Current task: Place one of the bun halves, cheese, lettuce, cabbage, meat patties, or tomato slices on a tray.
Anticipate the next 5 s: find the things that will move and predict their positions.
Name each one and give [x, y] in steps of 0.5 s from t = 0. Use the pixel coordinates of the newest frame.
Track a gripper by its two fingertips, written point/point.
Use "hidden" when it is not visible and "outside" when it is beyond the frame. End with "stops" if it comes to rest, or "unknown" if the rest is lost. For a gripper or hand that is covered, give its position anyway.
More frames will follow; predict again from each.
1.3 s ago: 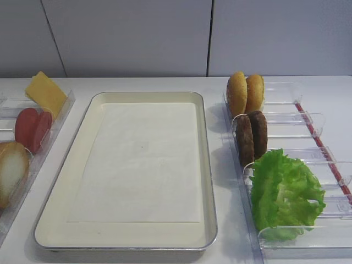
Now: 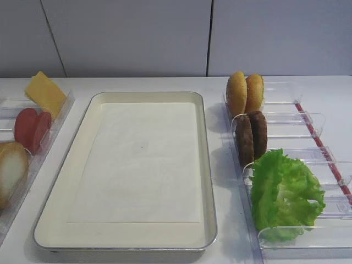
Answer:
toasted bun half: [12, 174] [12, 174] [12, 174] [12, 174] [12, 174] [12, 174] [18, 160] [62, 145] [122, 160] [130, 171] [138, 183]
black gripper: outside outside outside [13, 143]/[2, 142] [12, 148]/[2, 146] [11, 153]/[1, 150] [16, 140]/[5, 139] [58, 123]/[45, 124] [117, 141]/[105, 144] [122, 156]/[110, 159] [127, 172]/[116, 175]

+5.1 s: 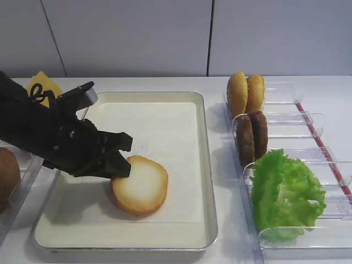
toasted bun half: [139, 185] [142, 195] stops
black gripper: [128, 174]/[117, 177] [136, 181]/[105, 182] [89, 166]/[55, 158] [20, 113]/[5, 111] outside outside outside outside outside outside outside

